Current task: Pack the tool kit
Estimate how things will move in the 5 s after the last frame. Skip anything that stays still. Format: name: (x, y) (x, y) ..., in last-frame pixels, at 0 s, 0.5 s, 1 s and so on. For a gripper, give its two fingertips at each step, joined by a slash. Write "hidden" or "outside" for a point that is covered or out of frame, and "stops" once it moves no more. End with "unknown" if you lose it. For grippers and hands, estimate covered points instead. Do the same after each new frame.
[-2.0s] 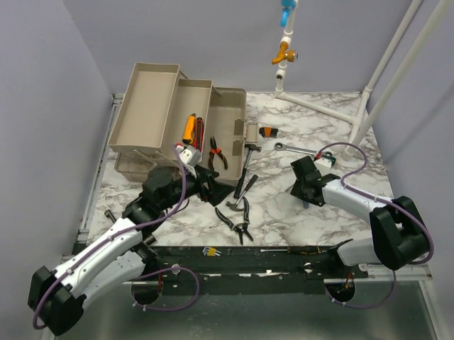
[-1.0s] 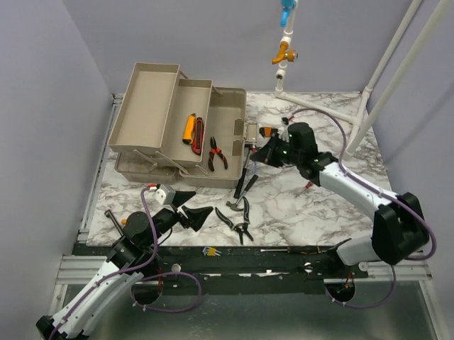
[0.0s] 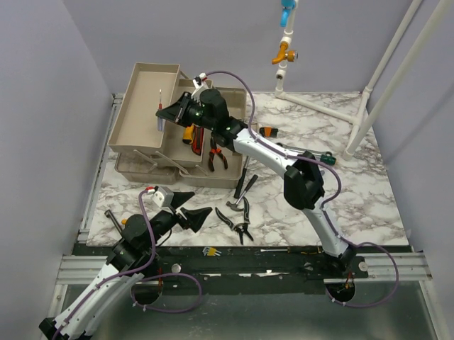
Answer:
small blue screwdriver: (160, 110) (152, 125) stops
large blue screwdriver: (311, 183) (311, 183) (311, 183) (311, 183) (311, 183) (311, 183) (305, 169) (238, 121) (189, 106) (158, 109) (152, 120)
robot's right gripper: (158, 116)/(159, 116) (155, 114)/(163, 117) (219, 119)/(233, 122) (300, 166)/(312, 172) (311, 175)/(321, 183) (315, 178)/(321, 183) (308, 163)/(309, 164) (238, 113)/(239, 114) (179, 91)/(180, 91) (158, 101)/(160, 102) (165, 104)/(177, 107)

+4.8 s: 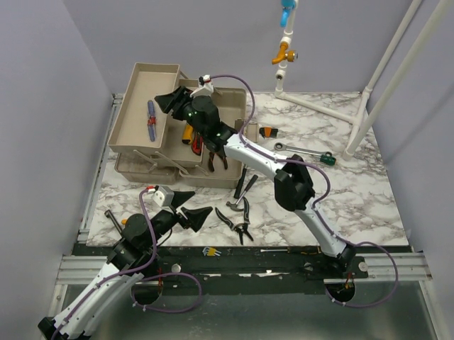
small claw hammer: (243, 193) (243, 193) (243, 193) (243, 193) (243, 193) (246, 194) (253, 196) (261, 200) (265, 203) (267, 204) (269, 204)
robot's left gripper: (195, 193)/(212, 207) (195, 192)/(212, 207) (199, 196)/(216, 210) (200, 196)/(216, 210) (200, 195)/(216, 210) (200, 195)/(216, 210) (199, 194)/(215, 209) (200, 195)/(216, 210) (227, 208)/(242, 227) (242, 212)/(258, 232) (236, 210)/(254, 228)
robot's right gripper: (156, 99)/(167, 103) (193, 109)/(207, 106) (256, 148)/(272, 150) (268, 182)/(281, 190) (257, 183)/(268, 190) (251, 179)/(261, 185) (261, 180)/(263, 181) (276, 176)/(277, 177) (275, 183)/(275, 184) (268, 180)/(280, 188) (270, 182)/(284, 191)

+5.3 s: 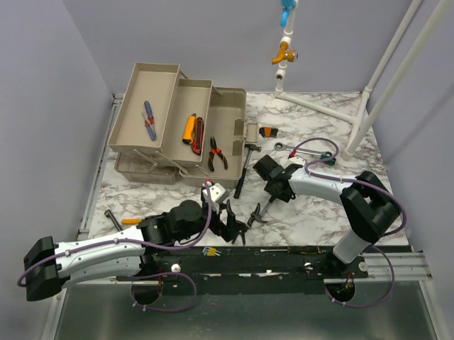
small claw hammer: (269, 205) (262, 196) (235, 162) (195, 124) (177, 129) (174, 132) stops
robot's left gripper: (227, 206)/(245, 223) (211, 201)/(229, 217) (170, 189)/(191, 195) (136, 168)/(164, 174) (140, 169)/(170, 175) (162, 172)/(191, 182) (204, 190)/(228, 203) (217, 213)/(240, 219) (226, 216)/(243, 217) (230, 213)/(233, 213) (229, 212)/(230, 211)
robot's right gripper: (274, 190)/(283, 195) (273, 180)/(273, 181) (240, 144)/(241, 144) (201, 103)/(202, 104) (176, 109)/(183, 112) (192, 100)/(206, 104) (242, 141)/(256, 143) (272, 187)/(284, 192) (276, 194)/(287, 199) (273, 198)/(284, 203) (266, 206)/(278, 213)

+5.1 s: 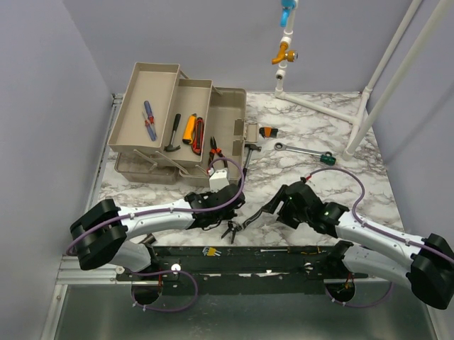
black pruning shears: (240, 221) (246, 222) (248, 222) (248, 222) (245, 222) (245, 220) (249, 216) (243, 192) (227, 148) (219, 144) (214, 140)
robot's left gripper: (231, 209)/(232, 209) (238, 208)/(238, 208) (229, 208)/(249, 211) (235, 213)/(245, 216) (240, 215)/(241, 215) (238, 211)/(239, 211) (246, 212)/(247, 213) (230, 198)/(246, 201) (195, 194)/(215, 198) (190, 201)/(212, 206) (199, 205)/(219, 210)
robot's right gripper: (264, 207)/(278, 217) (253, 206)/(264, 215) (265, 204)/(277, 213) (273, 200)/(284, 209) (273, 202)/(284, 211) (261, 214)/(272, 222) (258, 215)/(260, 216) (256, 196)/(257, 196) (233, 144)/(235, 145) (220, 141)/(222, 141) (216, 128)/(227, 131)

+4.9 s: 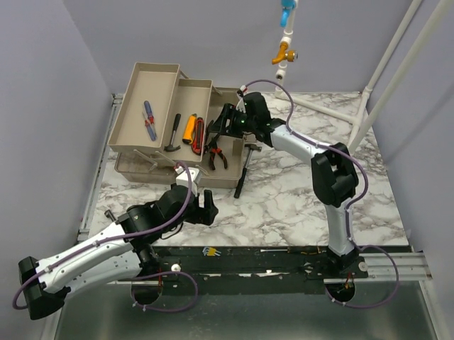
large claw hammer: (245, 169) (245, 169) (245, 169) (245, 169) (246, 169) (247, 170) (254, 174) (267, 181) (258, 168) (236, 143) (224, 138)
robot's left gripper: (196, 204)/(217, 210) (205, 201)/(225, 206) (200, 188)/(220, 189) (190, 179)/(211, 178) (190, 176)/(210, 178) (187, 182)/(206, 184) (194, 187)/(212, 190) (211, 197)/(228, 203) (213, 190)/(231, 194) (161, 156)/(186, 154) (151, 173)/(175, 168)
robot's right gripper: (211, 130)/(222, 133) (250, 107)/(266, 111) (273, 150)/(289, 154) (255, 167)/(267, 172) (247, 162)/(257, 167) (245, 160)/(254, 164) (262, 168)/(263, 169) (271, 175)/(271, 175) (264, 167)/(264, 167) (232, 127)/(233, 127) (222, 133)/(222, 133)

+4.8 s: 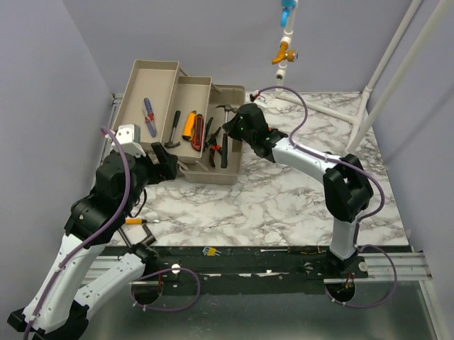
black pruning shears: (211, 137) (211, 137) (211, 137) (211, 137) (213, 141) (216, 146) stops
large claw hammer: (226, 135) (221, 142) (218, 146) stops
robot's left gripper: (150, 159)/(175, 156) (157, 189)/(178, 183) (157, 187)/(177, 182) (159, 187)/(180, 182) (158, 187)/(179, 183) (161, 188)/(182, 184) (161, 188)/(184, 186) (164, 196)/(186, 192) stops
robot's right gripper: (226, 127)/(226, 127) (217, 138)/(220, 139) (217, 129)/(226, 132) (208, 119)/(217, 121) (225, 125)/(226, 125) (227, 132)/(235, 133) (242, 145)/(260, 144) (279, 150)/(300, 155) (268, 118)/(286, 125) (262, 126)/(281, 130) (260, 128)/(279, 129)

